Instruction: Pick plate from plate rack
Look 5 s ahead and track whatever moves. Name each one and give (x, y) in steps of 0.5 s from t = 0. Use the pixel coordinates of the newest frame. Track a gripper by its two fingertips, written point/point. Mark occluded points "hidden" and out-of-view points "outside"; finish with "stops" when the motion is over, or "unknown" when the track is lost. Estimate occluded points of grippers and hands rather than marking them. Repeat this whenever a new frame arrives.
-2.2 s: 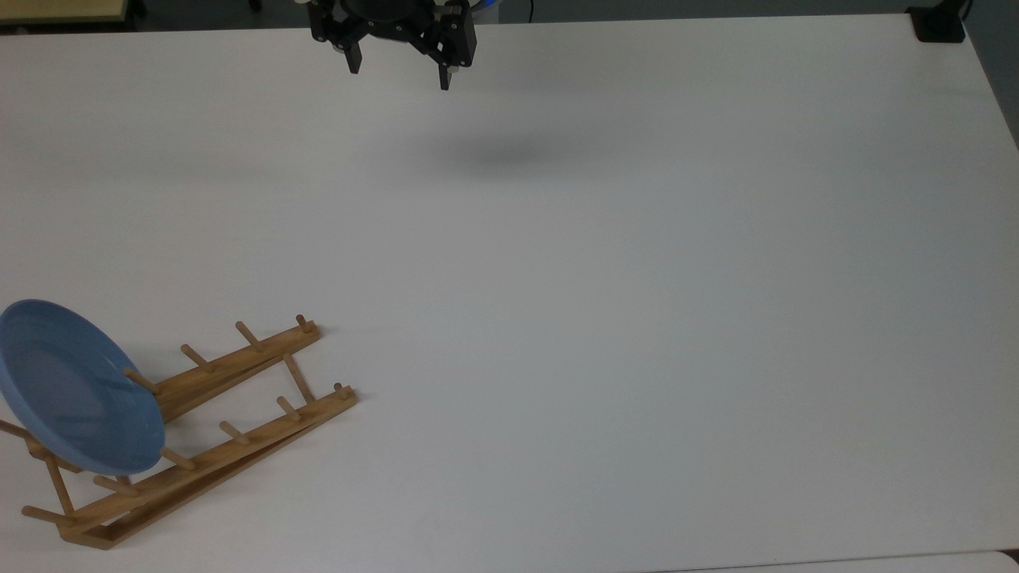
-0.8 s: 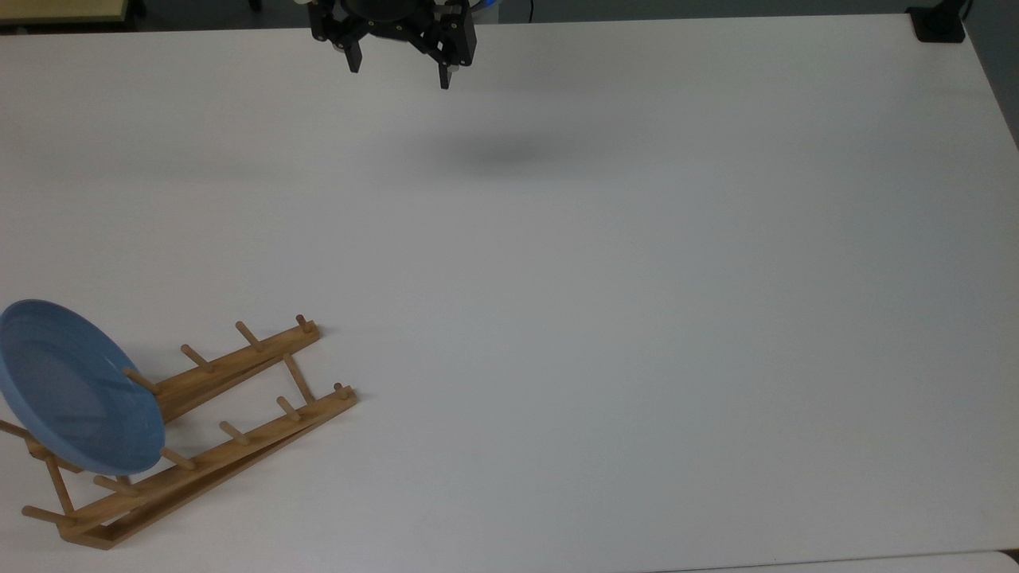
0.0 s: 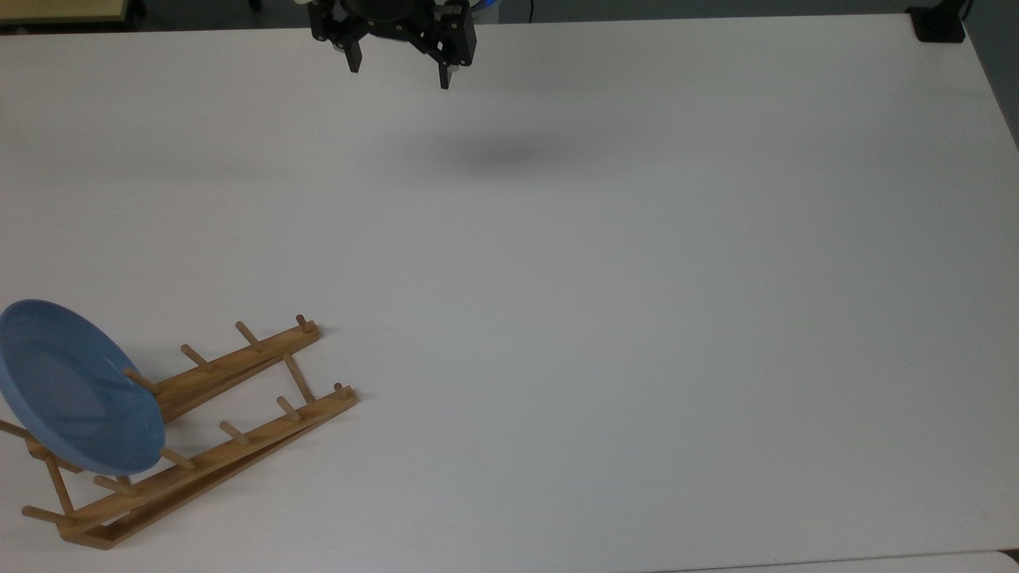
gripper: (360, 67)/(442, 82) (360, 67)/(442, 82) (360, 67)/(442, 82) (360, 65)/(443, 81) (360, 65)/(442, 80) (359, 65)/(441, 80) (358, 65)/(440, 80) (336, 71)/(421, 89) (281, 116)/(376, 140) (181, 195)/(274, 223) (28, 262)/(119, 298)

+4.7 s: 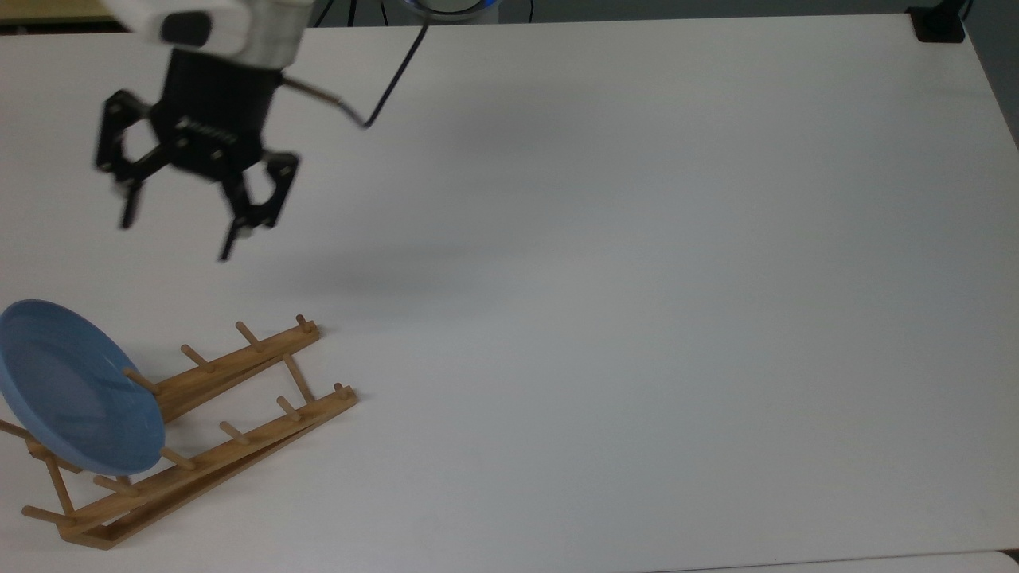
blue plate: (80, 387) (80, 387) (80, 387) (80, 387) (79, 398) (73, 406) (27, 374) (126, 317) (348, 237) (488, 178) (447, 187)
wooden plate rack: (180, 433) (180, 433) (180, 433) (180, 433) (181, 440) (184, 453) stops
gripper: (130, 224)/(221, 254) (5, 282)/(95, 318) outside/(63, 348) outside/(23, 343) outside/(6, 346) outside outside (26, 246)/(32, 249) (395, 251)/(399, 252) (408, 182)/(412, 182) (374, 200)/(379, 198)

